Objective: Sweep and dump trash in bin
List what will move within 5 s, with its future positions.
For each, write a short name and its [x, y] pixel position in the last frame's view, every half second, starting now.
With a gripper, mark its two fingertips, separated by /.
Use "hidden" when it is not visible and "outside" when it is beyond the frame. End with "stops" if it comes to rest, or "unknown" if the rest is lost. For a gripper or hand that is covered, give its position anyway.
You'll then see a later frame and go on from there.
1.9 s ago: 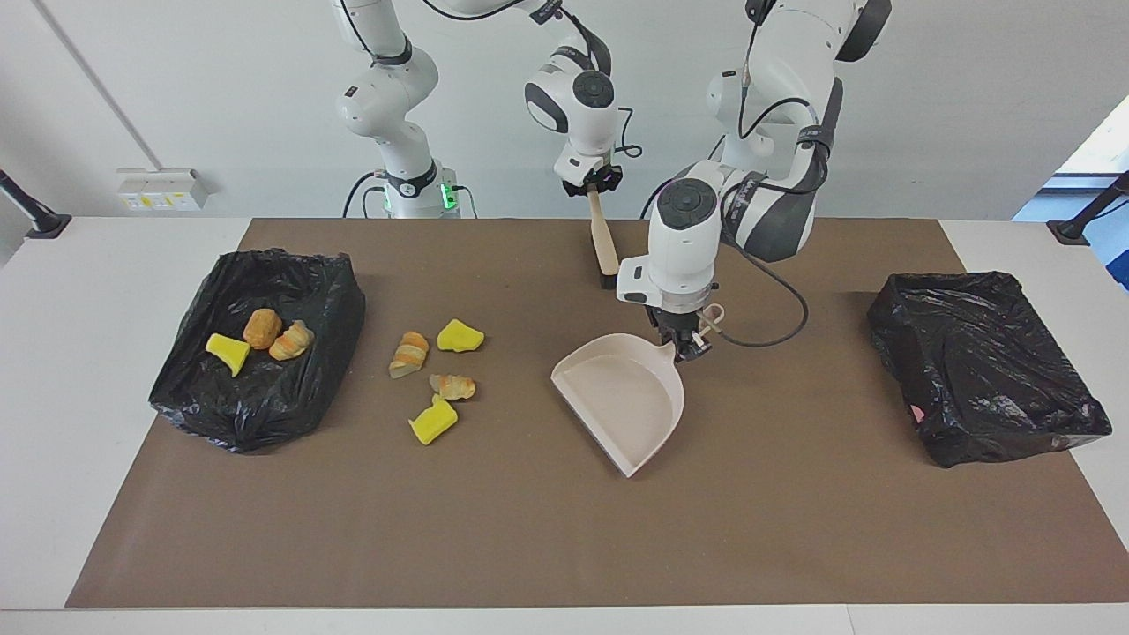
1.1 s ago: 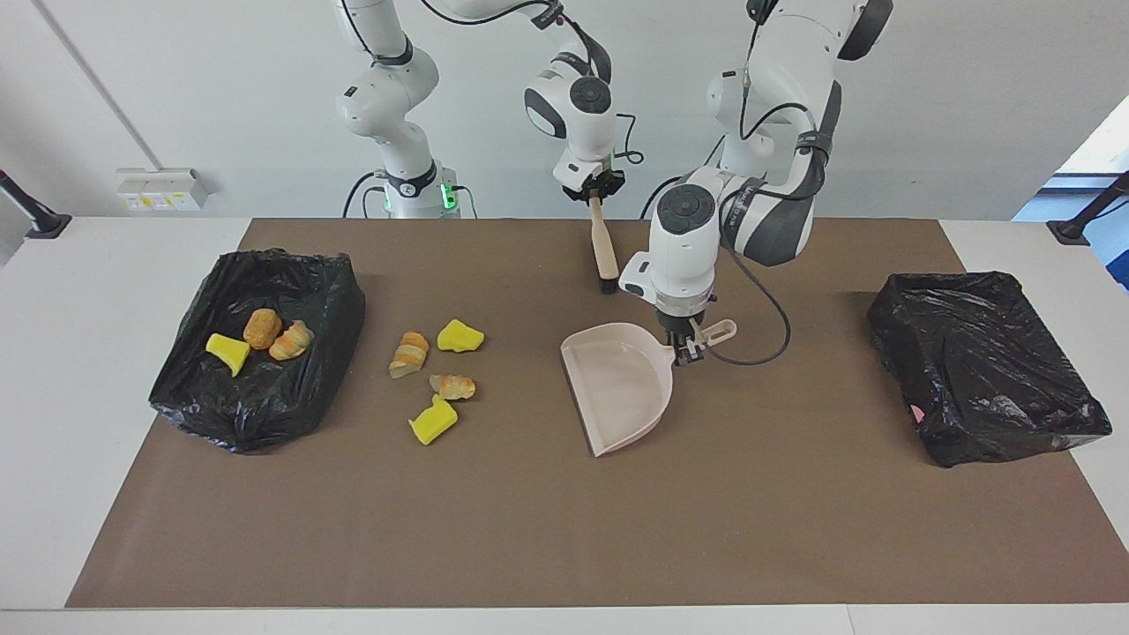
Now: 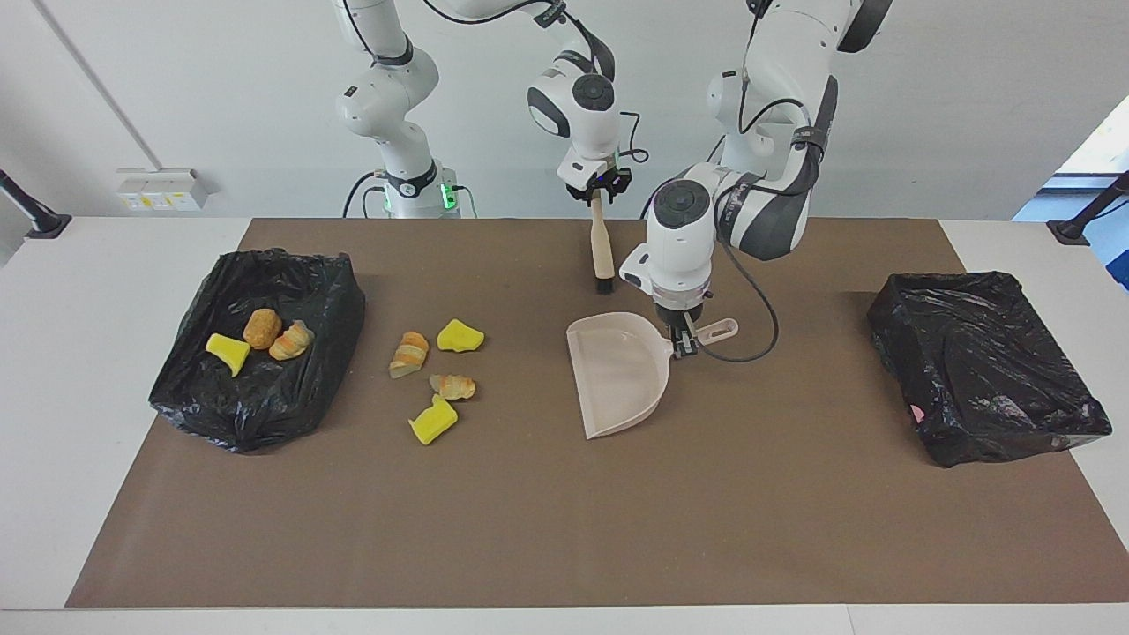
beige hand brush: [602, 243] [602, 243] [605, 243] [604, 241] [565, 237] [497, 256] [416, 292] [389, 316] [381, 334] [424, 333] [471, 326]
yellow sponge piece: [460, 335] [460, 335] [460, 335] [460, 335] [460, 335] [460, 335] [460, 335] [460, 335] [460, 335] [474, 333] [517, 323]
bread chunk: [407, 355] [407, 355] [407, 355] [407, 355] [407, 355] [407, 355] [407, 355] [408, 355] [409, 355] [439, 345] [485, 336]
small croissant: [452, 386] [452, 386] [452, 386] [452, 386] [452, 386] [452, 386] [452, 386] [452, 386] [452, 386] [458, 388] [480, 394]
robot's right gripper: [590, 204]/[610, 201] [590, 205]/[610, 202] [594, 204]/[605, 202] [593, 201]/[605, 199] [557, 190]/[569, 189] [492, 205]/[505, 205] [405, 240]/[418, 239] [354, 274]/[368, 274] [365, 285]/[379, 284] [408, 282]/[421, 280] [455, 277]/[467, 274]

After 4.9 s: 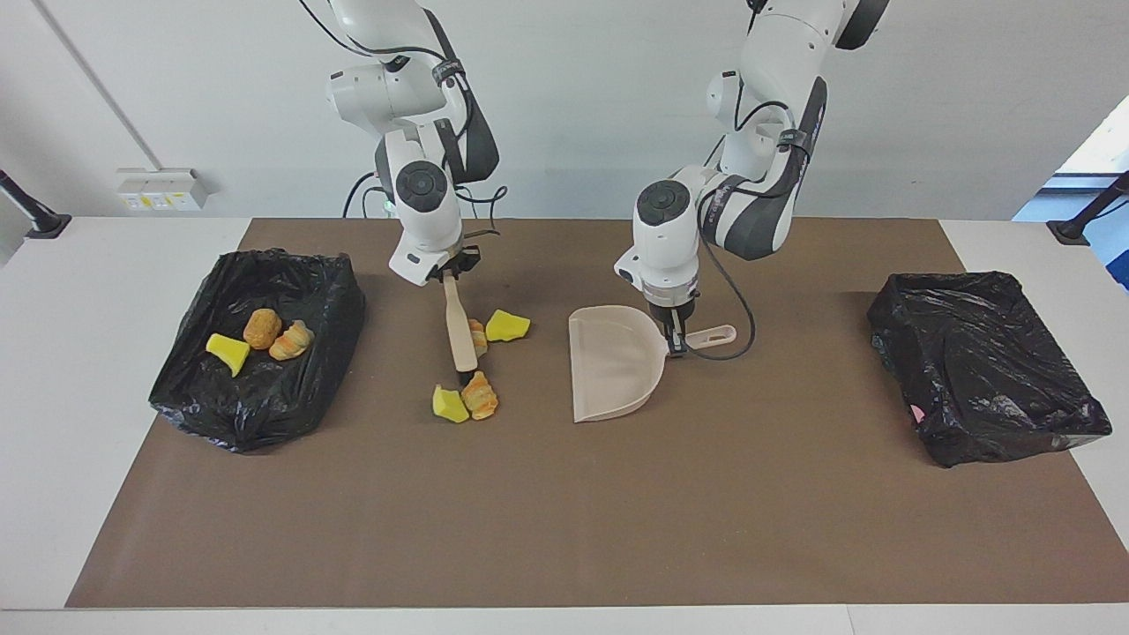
beige dustpan: [623, 362] [623, 353] [624, 344] [626, 340] stops
beige hand brush: [459, 328] [513, 319] [561, 309] [589, 307] [560, 322] [480, 354] [406, 387] [423, 398] [476, 377] [524, 354] [561, 335]
yellow sponge piece: [506, 326] [554, 311] [573, 288] [563, 312] [575, 309] [575, 307] [575, 310] [568, 316] [566, 317] [571, 317] [596, 316]
yellow sponge piece: [450, 404] [427, 406] [427, 406] [427, 406] [427, 406] [427, 406] [427, 406] [432, 404] [483, 380] [534, 361] [576, 349]
bread chunk: [473, 339] [527, 328] [573, 319] [636, 338] [637, 333] [644, 325] stops
small croissant: [478, 395] [489, 392] [489, 392] [489, 392] [489, 392] [489, 392] [489, 392] [489, 392] [516, 375] [562, 355] [604, 351]
robot's left gripper: [673, 342]/[676, 356] [674, 336]/[676, 350] [676, 330]/[678, 343] [677, 326]/[679, 339] [680, 323]/[682, 336] [688, 306]/[693, 319] [684, 299]/[691, 311] [677, 298]/[686, 309] stops
robot's right gripper: [445, 279]/[457, 276] [497, 270]/[508, 267] [550, 259]/[561, 256] [577, 255]/[589, 252] [553, 269]/[565, 265] [460, 296]/[474, 293] [373, 329]/[388, 325] [386, 341]/[400, 338] [442, 322]/[454, 318] [495, 301]/[507, 296] [543, 278]/[555, 273]

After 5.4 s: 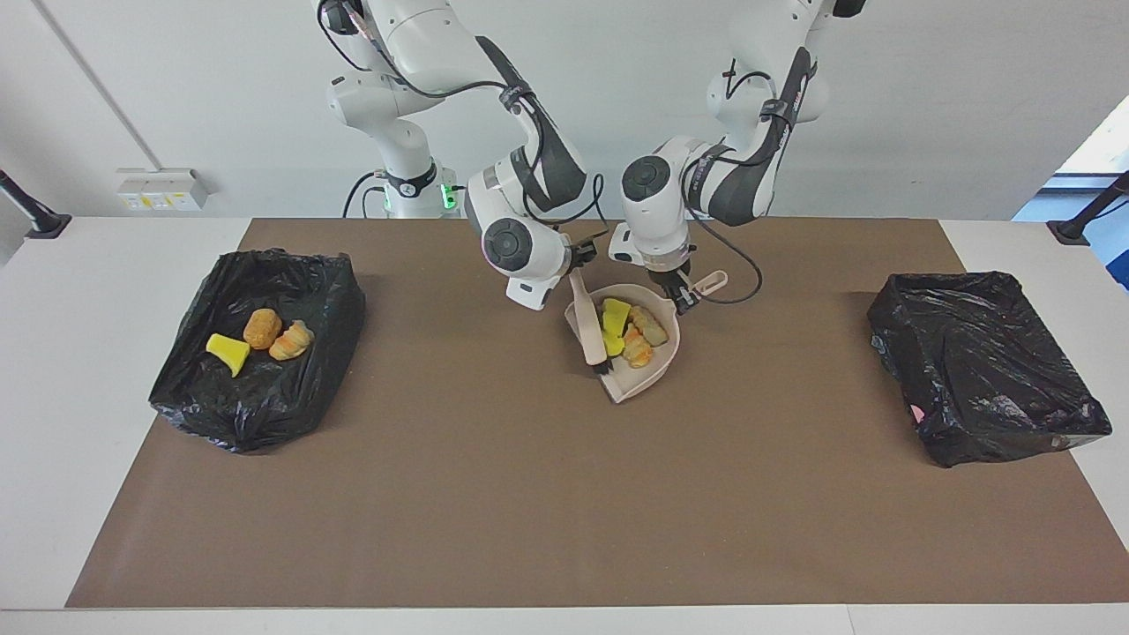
beige dustpan: [630, 335] [629, 332] [628, 329] [629, 329] [630, 330] [629, 331] [628, 333] [631, 338] [633, 344] [635, 344] [659, 341]
beige hand brush: [589, 321] [576, 328] [562, 333] [554, 330] [561, 319] [562, 308] [551, 301] [558, 306] [573, 312] [577, 304] [561, 293]
yellow sponge piece: [616, 316] [609, 317] [605, 317] [607, 320] [610, 325] [609, 328] [607, 329] [610, 332] [615, 335] [620, 336] [641, 334]
yellow sponge piece: [609, 340] [598, 338] [588, 338] [582, 339] [587, 339] [590, 340] [585, 342] [591, 343] [601, 344] [610, 343] [625, 343]
bread chunk: [647, 325] [645, 322] [644, 321] [645, 322] [646, 323] [645, 325] [644, 327] [646, 334] [649, 340] [651, 341] [675, 339]
small croissant: [637, 347] [639, 350] [640, 350] [641, 350] [641, 351] [640, 352] [639, 354] [639, 360] [639, 366] [642, 367] [665, 365]
robot's left gripper: [673, 301]/[681, 312] [674, 302]/[681, 314] [675, 302]/[682, 314] [676, 303]/[682, 315] [679, 304]/[685, 317] [679, 305]/[685, 317] [677, 306]/[683, 318] [677, 315]/[682, 327] [683, 325]/[688, 338] [685, 326]/[689, 339] [699, 331]/[703, 345]
robot's right gripper: [568, 268]/[579, 263] [551, 281]/[562, 276] [535, 281]/[547, 277] [529, 275]/[542, 272] [548, 263]/[560, 260] [570, 246]/[583, 244] [564, 228]/[577, 225] [526, 259]/[539, 257] [559, 255]/[571, 252] [556, 249]/[569, 246] [539, 236]/[551, 234]

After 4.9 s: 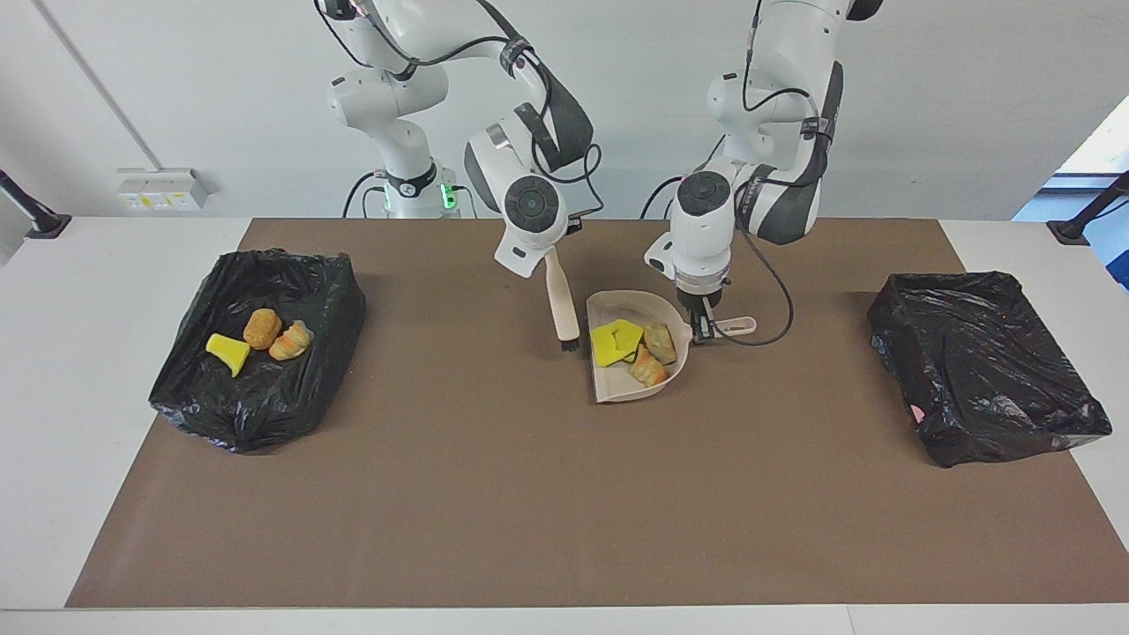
beige dustpan: [642, 344] [713, 330] [784, 316] [874, 297] [966, 280] [1014, 284] [1033, 301] [1046, 313] [1050, 322] [1069, 313] [1082, 304]
beige hand brush: [561, 296] [561, 281] [561, 266] [563, 256] stops
yellow sponge piece: [624, 337] [696, 325] [767, 312] [857, 295] [951, 278] [996, 282] [1011, 299] [1019, 310] [998, 324] [979, 332] [980, 335]
yellow sponge piece: [609, 346] [681, 333] [753, 319] [843, 301] [936, 283] [980, 288] [995, 307] [1001, 322] [975, 343] [954, 351] [954, 349]
bread chunk: [658, 342] [731, 329] [804, 316] [893, 297] [983, 280] [1036, 285] [1058, 299] [1071, 308] [1044, 320] [1026, 327] [1005, 337]
small croissant: [647, 367] [724, 357] [800, 348] [896, 329] [990, 311] [1037, 315] [1053, 330] [1061, 342] [1034, 360] [990, 379] [990, 381]
robot's left gripper: [694, 330]/[697, 343] [745, 329]/[750, 343] [842, 301]/[851, 315] [935, 278]/[947, 292] [1032, 258]/[1046, 271] [1087, 266]/[1099, 280] [1118, 281]/outside outside outside outside outside
robot's right gripper: [541, 238]/[553, 235] [548, 216]/[561, 215] [559, 215]/[571, 215] [559, 206]/[571, 206] [558, 207]/[569, 207] [552, 213]/[564, 213] [551, 215]/[565, 215] [543, 232]/[584, 231] [522, 259]/[567, 258] [482, 283]/[531, 283] [429, 300]/[484, 300]

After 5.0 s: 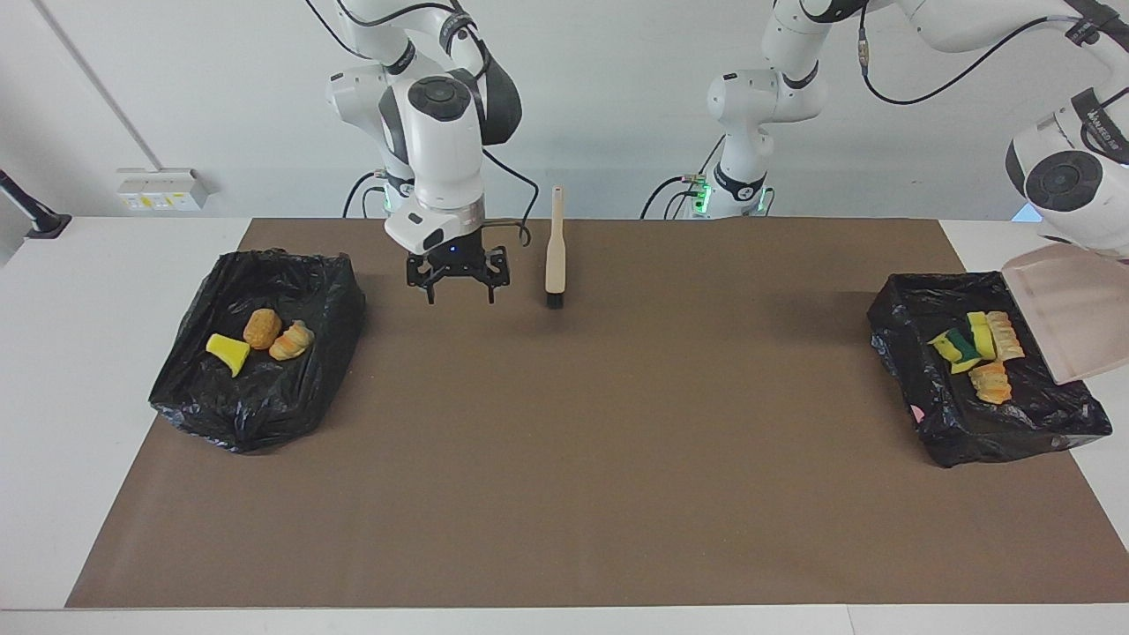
beige dustpan: [1081, 305] [1083, 295] [1043, 310] [964, 328] [874, 345] [781, 357] [717, 366] [675, 380] [654, 400] [623, 413] [585, 413]
bread chunk: [1004, 335] [1018, 356] hidden hidden [1020, 356] stops
robot's left gripper: outside outside [1123, 264]/outside [1044, 288]/[1057, 303] [933, 306]/[946, 320] [821, 313]/[835, 324] [739, 306]/[755, 314] [688, 317]/[705, 321] [649, 338]/[667, 339] [616, 355]/[634, 356] [579, 353]/[596, 354]
robot's right gripper: [433, 300]/[488, 300] [380, 269]/[441, 272] [342, 237]/[406, 241] [299, 205]/[366, 210] [283, 194]/[350, 199] [235, 185]/[301, 189] [239, 187]/[304, 191] [242, 195]/[308, 196] stops

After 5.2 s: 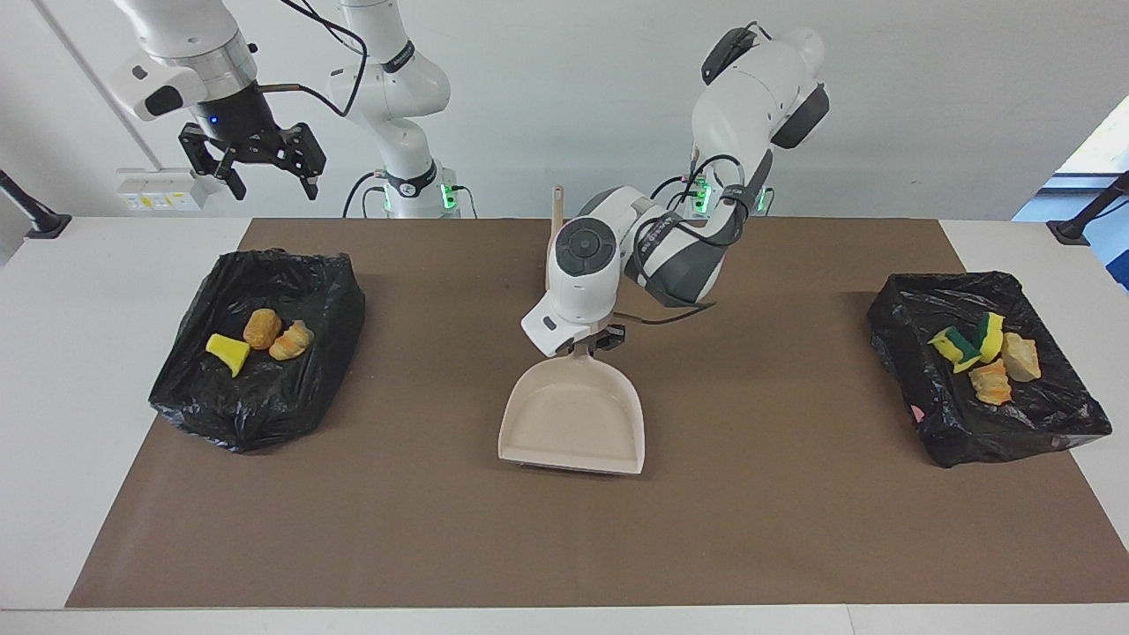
robot's left gripper: [573, 349]/[590, 351] [564, 351]/[581, 353] [555, 348]/[572, 349] [554, 349]/[570, 350] [551, 349]/[575, 350] [539, 346]/[587, 349] [553, 340]/[604, 341] [618, 339]/[673, 333] [698, 326]/[755, 323] [776, 292]/[836, 290] [831, 267]/[894, 266]

